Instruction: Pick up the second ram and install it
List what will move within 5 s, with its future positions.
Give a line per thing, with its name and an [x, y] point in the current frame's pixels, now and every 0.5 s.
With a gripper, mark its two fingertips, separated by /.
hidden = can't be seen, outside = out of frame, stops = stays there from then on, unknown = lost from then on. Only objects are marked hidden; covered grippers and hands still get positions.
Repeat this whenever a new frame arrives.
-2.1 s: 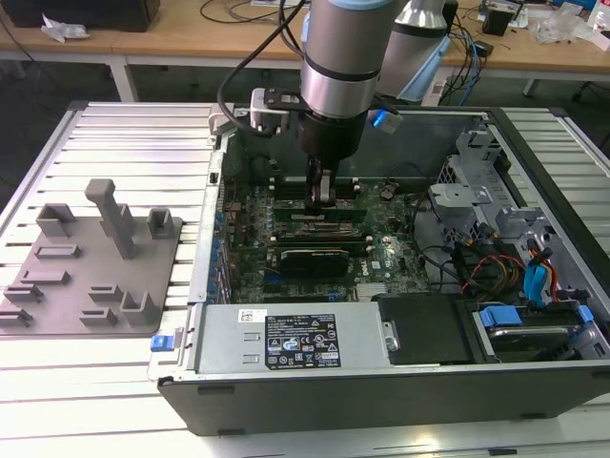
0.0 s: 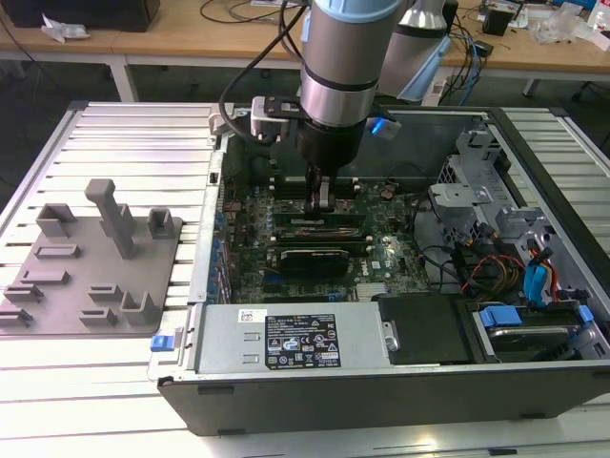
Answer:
green RAM stick: [319, 220] [319, 222] [320, 224] [320, 225] [321, 227] [321, 228] stops
gripper: [306, 232]/[306, 232] [306, 234]/[306, 234] [306, 235]/[306, 235] [307, 238]/[307, 238] [308, 240]/[308, 240] [308, 241]/[308, 241] stops

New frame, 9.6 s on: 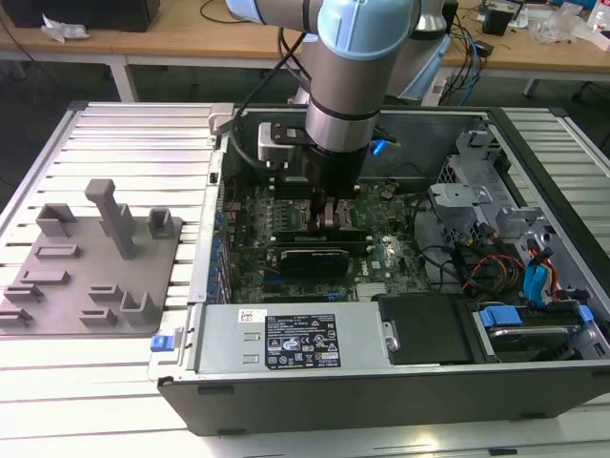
gripper: [310, 243]/[310, 247] [312, 239]/[312, 243] [319, 239]/[319, 243] [320, 240]/[320, 240] [320, 239]/[320, 239] [320, 239]/[320, 239] [320, 239]/[320, 239] [322, 239]/[322, 239] [327, 239]/[327, 239] [335, 239]/[335, 239] [343, 239]/[343, 239]

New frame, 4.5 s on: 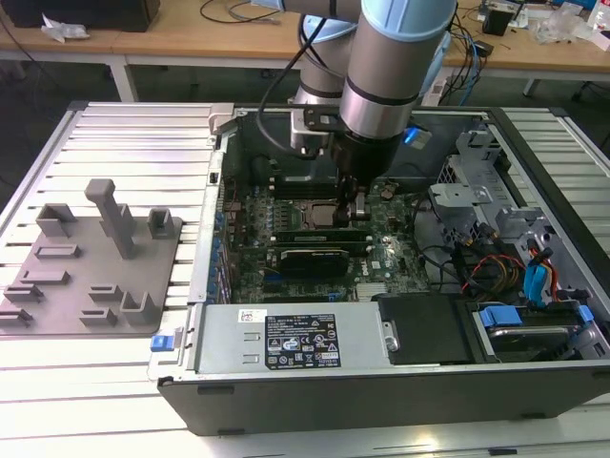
gripper: [335, 239]/[335, 239] [343, 239]/[343, 239] [350, 239]/[350, 239] [350, 241]/[350, 241] [353, 241]/[353, 241] stops

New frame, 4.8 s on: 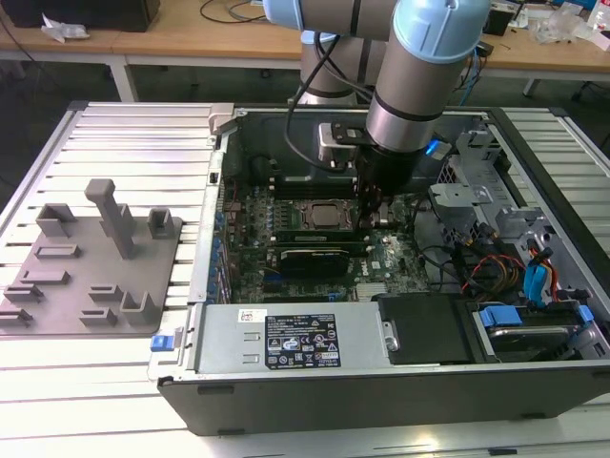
gripper: [355, 246]/[355, 246] [356, 242]/[356, 242] [357, 239]/[357, 239] [357, 239]/[357, 239] [349, 239]/[349, 239] [340, 239]/[340, 239] [330, 240]/[330, 240] [320, 240]/[320, 240] [305, 240]/[305, 240] [297, 241]/[297, 241] [294, 241]/[294, 241]

